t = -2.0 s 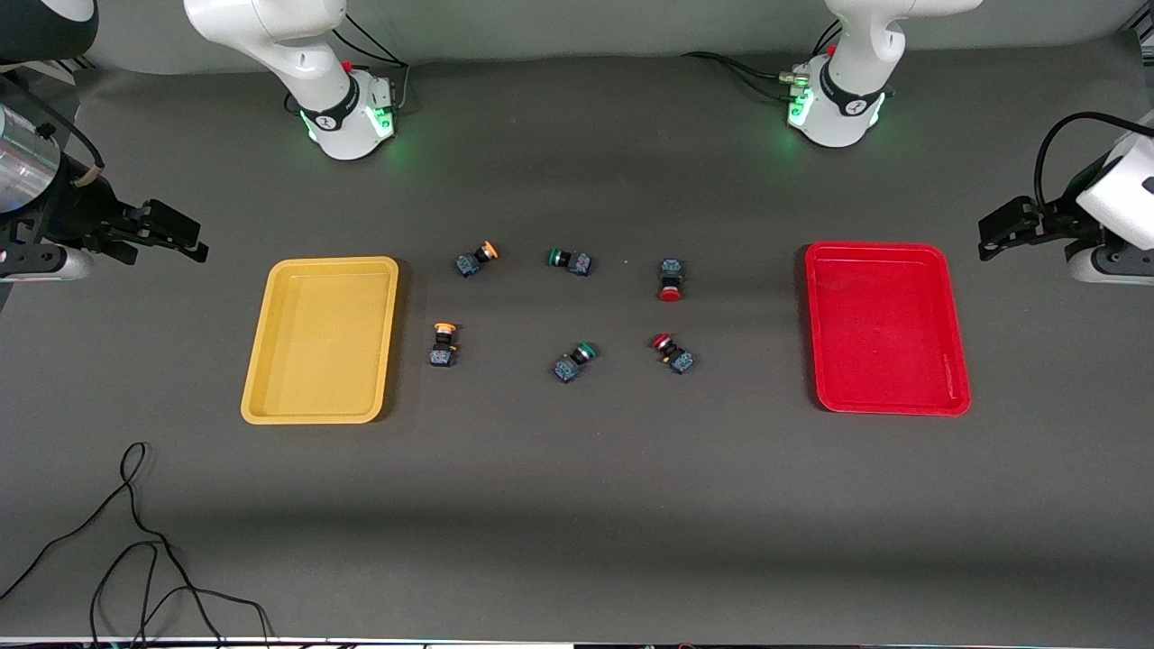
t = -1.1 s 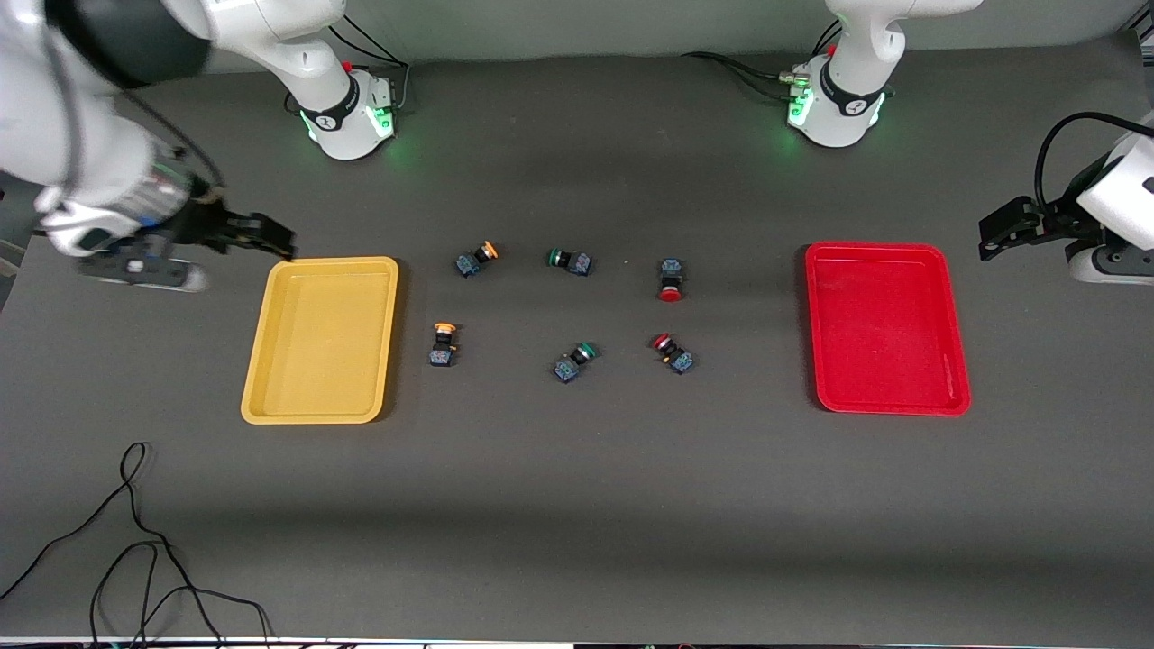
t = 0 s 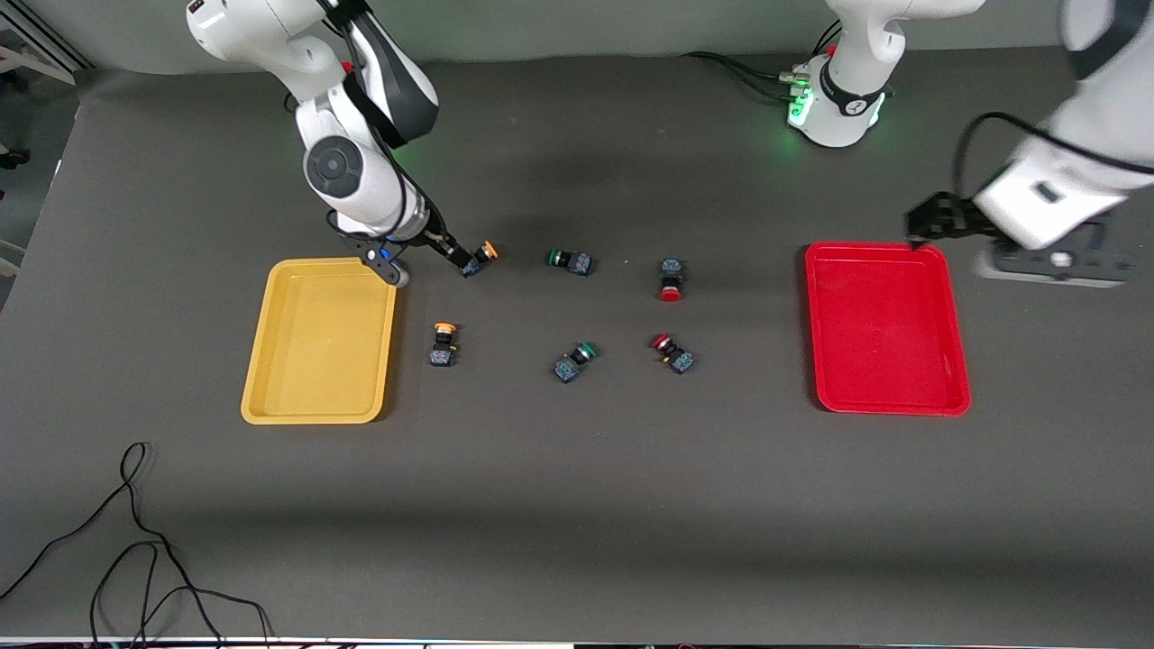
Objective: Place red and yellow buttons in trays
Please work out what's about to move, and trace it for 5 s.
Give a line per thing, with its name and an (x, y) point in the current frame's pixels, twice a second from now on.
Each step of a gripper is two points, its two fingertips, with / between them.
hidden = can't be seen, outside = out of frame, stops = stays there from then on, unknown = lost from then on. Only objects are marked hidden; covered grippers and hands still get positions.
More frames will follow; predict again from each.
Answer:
yellow-capped button: (476, 258) (476, 258) (476, 258) (472, 259) (429, 262) (378, 270) (351, 281) (324, 292) (310, 297) hidden (310, 297)
red-capped button: (671, 279) (671, 279) (671, 279) (671, 279) hidden hidden hidden hidden (805, 267) (897, 286) (862, 317)
robot's left gripper: (912, 244)/(987, 250) (747, 218)/(814, 219) (658, 204)/(717, 204) (658, 244)/(708, 245) (649, 277)/(693, 277) (656, 279)/(682, 279) (651, 286)/(671, 286) (670, 262)/(694, 260) (816, 261)/(841, 256) (884, 294)/(907, 291) (843, 330)/(864, 328)
robot's right gripper: (429, 228)/(463, 259) (452, 243)/(481, 273) (454, 245)/(480, 274) (461, 258)/(474, 271) (431, 262)/(445, 277) (344, 273)/(361, 285) (293, 288)/(310, 298) (287, 288)/(312, 304) (294, 307)/(336, 326) (398, 316)/(446, 325) (413, 335)/(458, 341)

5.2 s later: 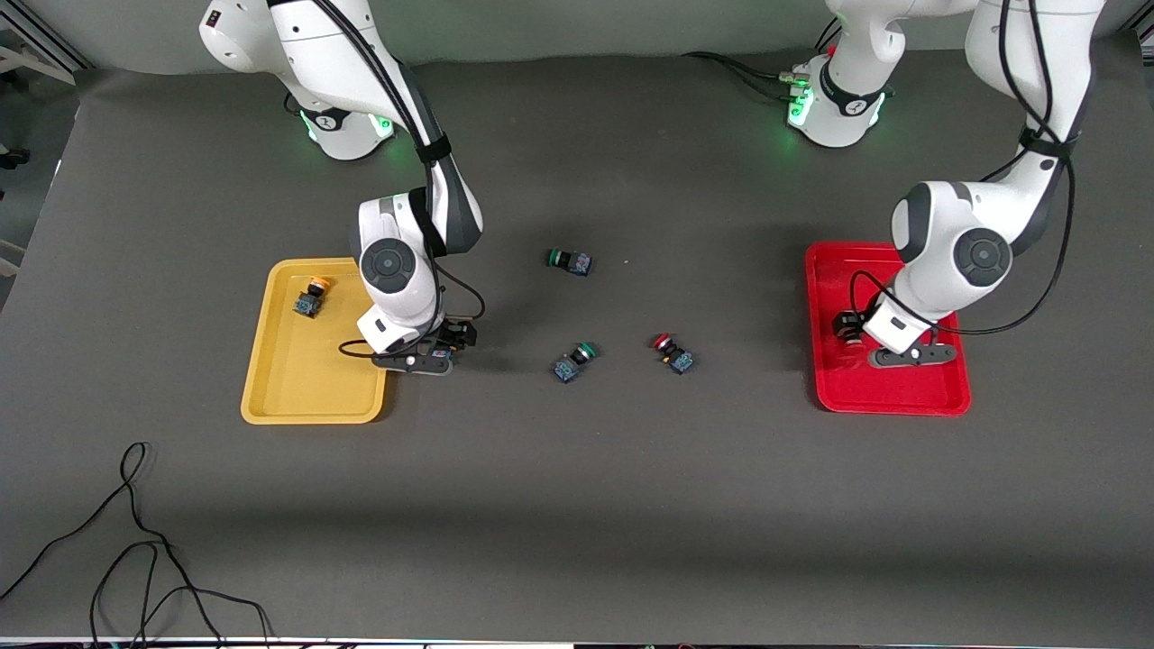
yellow-capped button: (442, 344) (442, 344) (424, 355) (343, 357) (324, 352) (333, 355) stops
red-capped button: (674, 353) (674, 353) (674, 353) (674, 353) hidden hidden hidden (811, 289) (952, 280) (913, 321) (907, 328)
robot's left gripper: (842, 335)/(875, 332) (878, 308)/(935, 304) (798, 300)/(854, 281) (687, 345)/(731, 313) (665, 375)/(702, 346) (667, 368)/(689, 352) (679, 367)/(697, 355) (800, 306)/(827, 301) (952, 297)/(979, 296) (902, 336)/(923, 335) (914, 337)/(967, 336)
robot's right gripper: (414, 340)/(459, 346) (425, 344)/(456, 346) (425, 357)/(446, 359) (328, 358)/(350, 360) (315, 348)/(335, 350) (313, 352)/(348, 355) (281, 358)/(324, 361) (222, 333)/(267, 332) (188, 292)/(241, 285) (151, 236)/(214, 230) (145, 242)/(209, 238)

